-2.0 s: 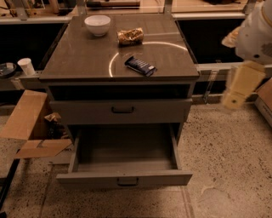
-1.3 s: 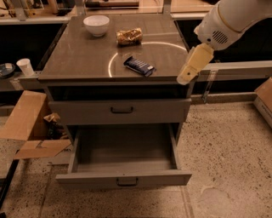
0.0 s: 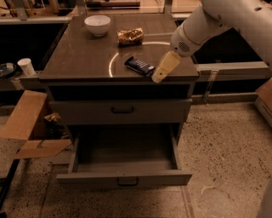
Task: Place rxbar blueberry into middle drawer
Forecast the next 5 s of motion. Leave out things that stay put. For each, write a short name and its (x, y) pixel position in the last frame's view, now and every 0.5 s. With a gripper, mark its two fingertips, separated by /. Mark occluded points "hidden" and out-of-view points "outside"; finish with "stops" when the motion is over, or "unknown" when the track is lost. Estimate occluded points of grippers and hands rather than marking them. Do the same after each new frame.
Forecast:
dark blue snack bar: (140, 66) (140, 66) (140, 66) (140, 66) (140, 66) (140, 64) (142, 58) (143, 53) (144, 49) (144, 47) (141, 60)
robot gripper: (155, 81)/(171, 44) (147, 77)/(161, 46) (139, 74)/(150, 48) (132, 78)/(143, 55) (132, 75)/(139, 59) (133, 68)/(137, 59) (135, 62)/(139, 53) (137, 56)/(141, 47) (137, 52)/(142, 43) (137, 50)/(141, 40) (135, 65)/(140, 53)

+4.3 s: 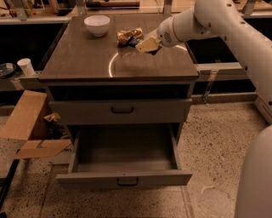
dark blue snack bar: (144, 46) (142, 54) (139, 73) (137, 92) (136, 112) (136, 135) (136, 143) (138, 148) (140, 151) (142, 151) (143, 150)
robot gripper: (137, 49)/(142, 40) (135, 58)/(140, 47) (132, 77)/(138, 65) (130, 97)/(136, 83) (130, 117)/(136, 104) (130, 139)/(136, 128) (130, 146)/(136, 135) (132, 153)/(138, 141) (135, 155)/(140, 144) (138, 155)/(142, 145) (139, 154)/(143, 145)

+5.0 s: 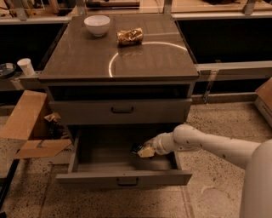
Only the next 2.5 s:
robot gripper: (139, 154)/(143, 145) (138, 155)/(143, 146) (138, 156)/(142, 147) (138, 155)/(143, 147) (137, 158)/(143, 145) (136, 161)/(144, 143)

